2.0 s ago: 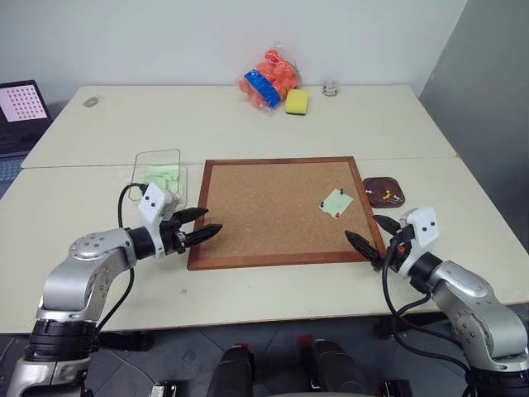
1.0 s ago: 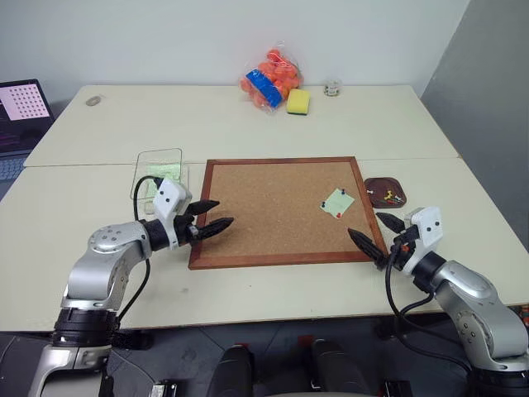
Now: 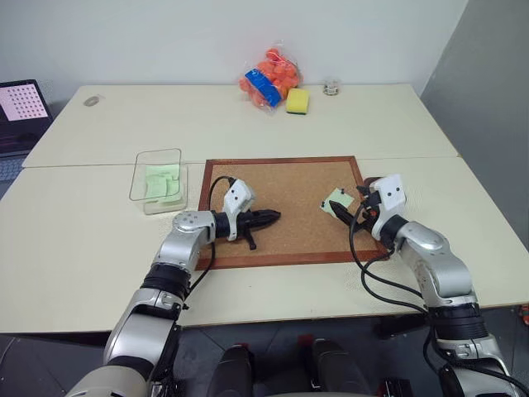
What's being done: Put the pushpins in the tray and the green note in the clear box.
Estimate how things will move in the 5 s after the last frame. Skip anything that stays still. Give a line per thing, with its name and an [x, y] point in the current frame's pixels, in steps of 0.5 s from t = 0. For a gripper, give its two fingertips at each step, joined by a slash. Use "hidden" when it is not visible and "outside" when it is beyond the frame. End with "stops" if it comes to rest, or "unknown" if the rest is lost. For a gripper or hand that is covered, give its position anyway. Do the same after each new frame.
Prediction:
right gripper: [329, 200]/[356, 187] [326, 195]/[350, 188] [330, 192]/[341, 188] [336, 189]/[338, 187] [344, 167]/[346, 165] [361, 178]/[363, 177] [373, 185]/[375, 183] [378, 187]/[381, 186] [373, 189]/[387, 183] [355, 185]/[380, 174] [326, 204]/[351, 189]

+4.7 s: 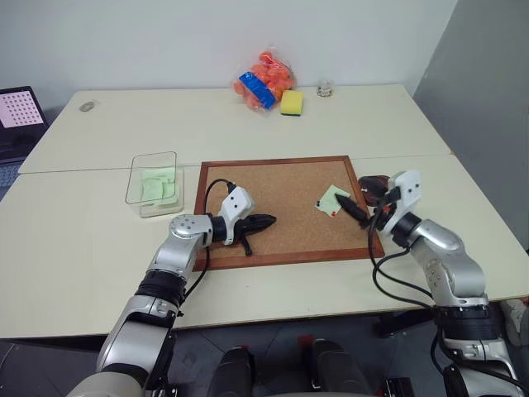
red pushpin: [334, 214] [334, 214] [334, 214] [334, 214] hidden hidden hidden hidden hidden [371, 192] [371, 192]
right gripper: [335, 194]/[362, 179] [321, 211]/[344, 196] [314, 219]/[332, 205] [320, 212]/[329, 206] [327, 205]/[328, 203] [351, 191]/[354, 189] [368, 182]/[374, 179] [355, 182]/[372, 174] [322, 192]/[347, 179] [298, 208]/[318, 193] [299, 202]/[314, 192]

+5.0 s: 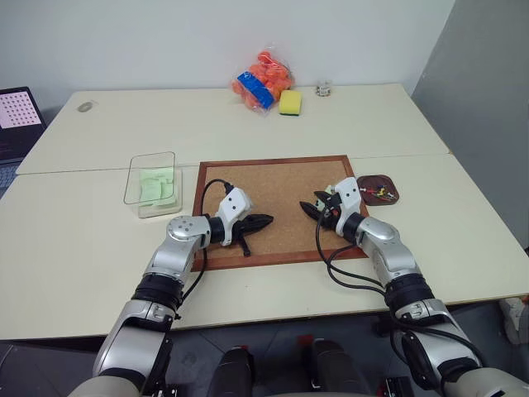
green note: [331, 200] [331, 200] [335, 187] [340, 171] [338, 172] [332, 174] [325, 175] [318, 176] [314, 175] [314, 176] [313, 183]
left gripper: [274, 217]/[274, 219] [274, 217]/[274, 219] [274, 217]/[274, 219] [275, 215]/[276, 219] [278, 207]/[284, 217] [289, 198]/[298, 205] [300, 188]/[313, 193] [309, 182]/[320, 185] [313, 183]/[316, 184] stops
right gripper: [299, 202]/[314, 192] [306, 199]/[313, 193] [314, 183]/[316, 180] [319, 160]/[321, 157] [319, 156]/[320, 153] [312, 156]/[314, 154] [305, 157]/[307, 154] [298, 159]/[300, 156] [292, 162]/[294, 159] [293, 160]/[295, 157] [309, 152]/[311, 150]

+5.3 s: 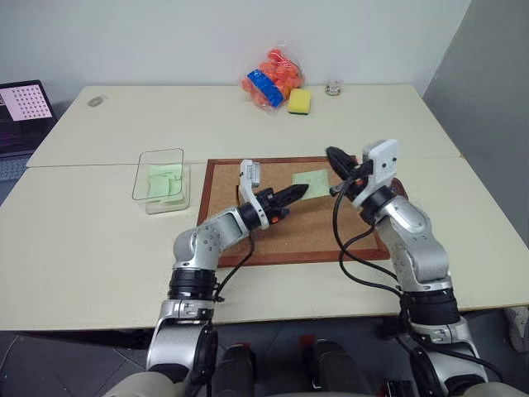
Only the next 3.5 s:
green note: [311, 184] [332, 210] [332, 211] [331, 212] [303, 187] [203, 147] [161, 152] [166, 169]
left gripper: [308, 184]/[309, 186] [326, 208]/[327, 210] [325, 209]/[327, 211] [324, 210]/[326, 212] [296, 187]/[298, 189] [199, 148]/[201, 150] [158, 152]/[170, 153] [163, 166]/[197, 167]
right gripper: [326, 149]/[329, 146] [374, 182]/[377, 180] [370, 177]/[383, 176] [366, 173]/[389, 171] [336, 179]/[365, 165] [286, 199]/[308, 171] [281, 202]/[302, 171] [295, 199]/[321, 176]

